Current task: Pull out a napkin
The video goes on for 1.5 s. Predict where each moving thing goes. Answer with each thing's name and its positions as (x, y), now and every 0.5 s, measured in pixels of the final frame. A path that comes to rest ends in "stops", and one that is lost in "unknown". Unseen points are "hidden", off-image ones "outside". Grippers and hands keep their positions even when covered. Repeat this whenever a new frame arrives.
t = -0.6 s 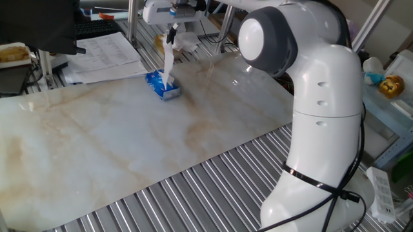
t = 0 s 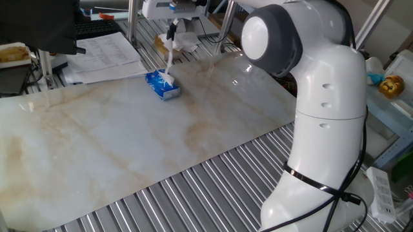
white napkin: (169, 54) (169, 54) (169, 57) (168, 64)

